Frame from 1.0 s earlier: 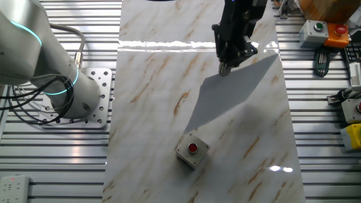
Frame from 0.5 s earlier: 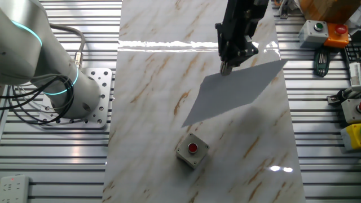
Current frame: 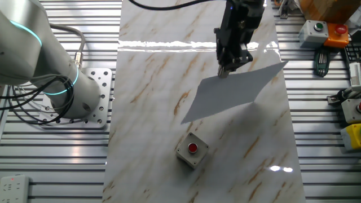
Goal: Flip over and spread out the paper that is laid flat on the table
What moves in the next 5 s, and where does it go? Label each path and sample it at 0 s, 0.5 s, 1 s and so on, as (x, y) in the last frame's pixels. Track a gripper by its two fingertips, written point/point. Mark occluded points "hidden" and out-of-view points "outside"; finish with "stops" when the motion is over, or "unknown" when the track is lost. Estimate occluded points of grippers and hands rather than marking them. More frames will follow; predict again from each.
white sheet of paper: (230, 91) (230, 89) (228, 88) (228, 88) (228, 88) (227, 88) (230, 84) (234, 85) (237, 87) (240, 90) (241, 91)
gripper: (223, 75)/(223, 75) (221, 75)/(221, 75) (221, 73)/(221, 73) (220, 73)/(220, 73) (219, 72)/(219, 72) (216, 73)/(216, 73) (218, 66)/(218, 66) (220, 64)/(220, 64) (223, 62)/(223, 62) (226, 61)/(226, 61) (226, 61)/(226, 61)

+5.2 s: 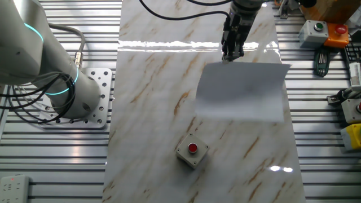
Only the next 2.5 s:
white sheet of paper: (241, 92) (245, 110) (248, 120) stops
gripper: (225, 61)/(225, 61) (225, 58)/(226, 65) (224, 53)/(227, 68) stops

